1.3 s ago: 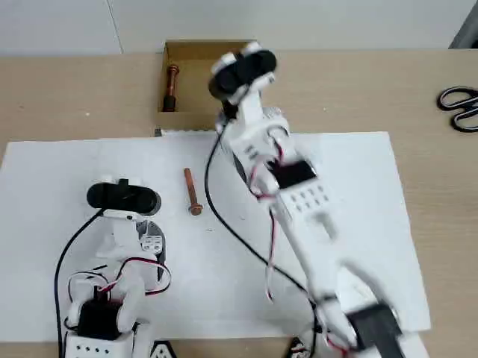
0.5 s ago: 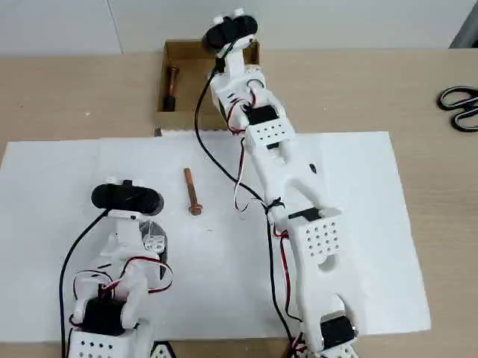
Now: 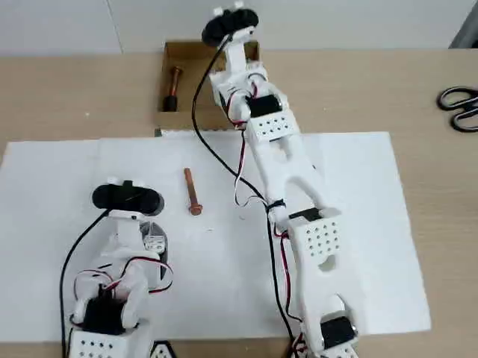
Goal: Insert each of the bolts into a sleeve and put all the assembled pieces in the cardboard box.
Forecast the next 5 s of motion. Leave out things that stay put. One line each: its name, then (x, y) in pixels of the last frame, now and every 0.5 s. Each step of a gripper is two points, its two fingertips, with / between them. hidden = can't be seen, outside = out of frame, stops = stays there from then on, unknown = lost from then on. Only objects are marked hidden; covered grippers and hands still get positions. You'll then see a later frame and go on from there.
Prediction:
black sleeve: (303, 172) (303, 172) (303, 172) (303, 172) (303, 172) (302, 172) (302, 172) (301, 167) (295, 161) (300, 168) (311, 227)
left gripper: (147, 213)/(154, 215) (147, 213)/(154, 215) (147, 213)/(154, 215) (147, 213)/(154, 215) (147, 213)/(154, 215) (147, 213)/(154, 215) (147, 213)/(154, 215) (147, 213)/(153, 214) (141, 209)/(148, 211) (127, 197)/(134, 198) (117, 183)/(131, 184)
right gripper: (214, 83)/(237, 78) (232, 105)/(253, 97) (250, 128)/(270, 117) (268, 150)/(286, 136) (278, 161)/(297, 147) (288, 172)/(307, 158) (294, 177)/(306, 162) (301, 175)/(298, 159) (294, 168)/(293, 153) (291, 172)/(300, 159) (301, 230)/(310, 219)

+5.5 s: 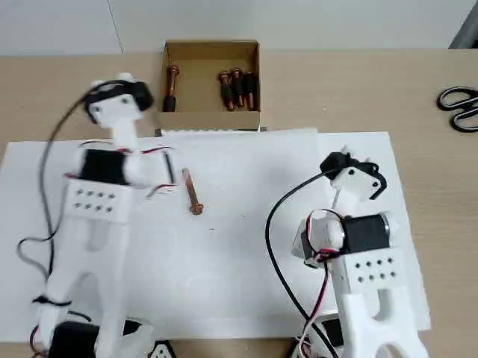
copper bolt: (193, 192) (193, 192) (193, 192) (193, 192) (189, 193) (180, 183) (159, 185) (159, 198) stops
black sleeve: (316, 261) (324, 261) (332, 262) stops
left gripper: (137, 172)/(158, 173) (155, 183)/(177, 181) (172, 195)/(196, 189) (179, 198)/(201, 192) (182, 196)/(196, 192) (174, 187)/(184, 180) (158, 190)/(158, 181) (152, 195)/(155, 178) (148, 197)/(167, 189) (144, 199)/(178, 199) (140, 193)/(172, 202)
right gripper: (306, 262)/(317, 251) (314, 262)/(325, 251) (323, 262)/(334, 251) stops

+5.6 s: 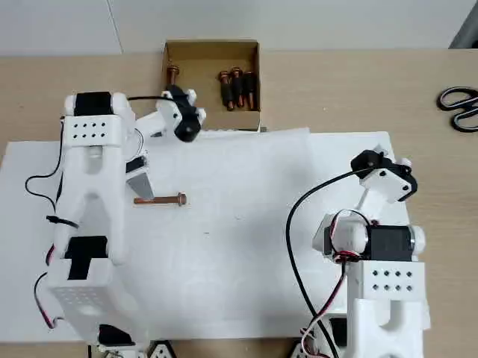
copper bolt: (160, 200) (160, 200) (160, 199) (162, 194) (163, 192) hidden (166, 136) (175, 152) (189, 178) (204, 204) (208, 211)
black sleeve: (335, 256) (333, 260) (332, 263) (332, 262) (330, 259) (328, 254) (326, 234) (305, 227) (270, 234) (235, 241) (226, 243)
left gripper: (134, 179)/(150, 200) (146, 183)/(154, 203) (156, 186)/(159, 205) (165, 187)/(167, 201) (172, 178)/(174, 189) (176, 156)/(180, 165) (167, 138)/(176, 143) (167, 145)/(180, 147) (178, 167)/(192, 168) (188, 190)/(204, 189) (192, 196)/(209, 195)
right gripper: (325, 256)/(336, 245) (323, 260)/(334, 250) (322, 263)/(333, 253) (322, 262)/(333, 252) (320, 259)/(332, 249) (317, 253)/(330, 244) (314, 235)/(332, 230) (294, 231)/(313, 225) (260, 239)/(278, 230) (226, 248)/(244, 235) (218, 250)/(235, 236)

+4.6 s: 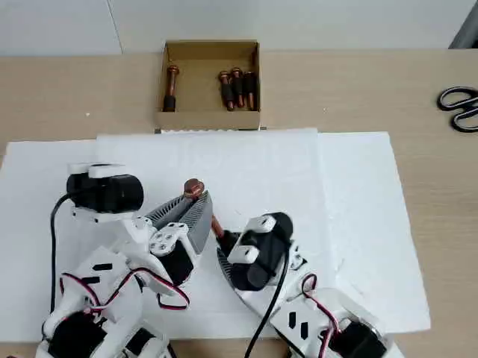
copper bolt: (207, 210) (209, 211) (211, 218) (218, 241) (225, 246) (239, 232) (255, 219) (271, 205) (276, 173) (256, 114) hidden
black sleeve: (228, 242) (226, 243) (225, 244) (223, 247) (226, 247) (240, 235) (256, 221) (272, 208) (276, 176) (257, 119) (238, 76)
left gripper: (190, 195)/(207, 193) (193, 196)/(209, 196) (197, 204)/(213, 204) (207, 231)/(225, 235) (199, 235)/(225, 245) (171, 215)/(201, 220) (162, 211)/(181, 215) (153, 207)/(160, 209) stops
right gripper: (220, 250)/(237, 236) (218, 250)/(235, 236) (216, 250)/(233, 236) (216, 253)/(232, 237) (218, 251)/(235, 237) (229, 237)/(249, 225) (244, 223)/(265, 213) (260, 210)/(281, 201) (265, 177)/(285, 171) (248, 122)/(265, 116) (229, 81)/(245, 75)

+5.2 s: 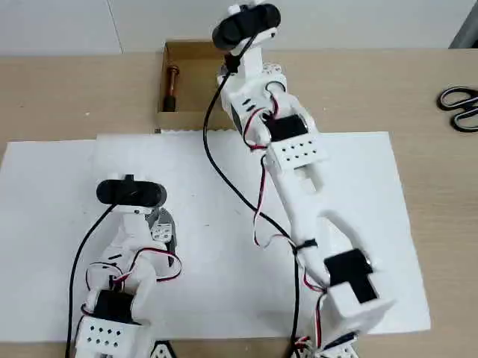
copper bolt: hidden hidden hidden hidden (220, 92) (214, 92) (206, 92) stops
black sleeve: (232, 66) (225, 69) hidden hidden (220, 92) (214, 93) (206, 93) stops
right gripper: (223, 70)/(240, 64) (217, 75)/(232, 69) (215, 79)/(229, 75) (212, 77)/(233, 72) (214, 57)/(240, 51) (221, 52)/(248, 45) (236, 56)/(263, 48) (274, 48)/(297, 44) (297, 110)/(316, 107) (315, 165)/(330, 163) (309, 190)/(321, 188)

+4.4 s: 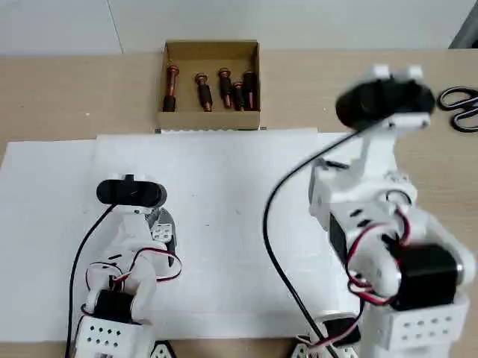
right gripper: (316, 160)/(332, 158) (310, 185)/(323, 183) (304, 210)/(314, 208) (299, 230)/(307, 228) stops

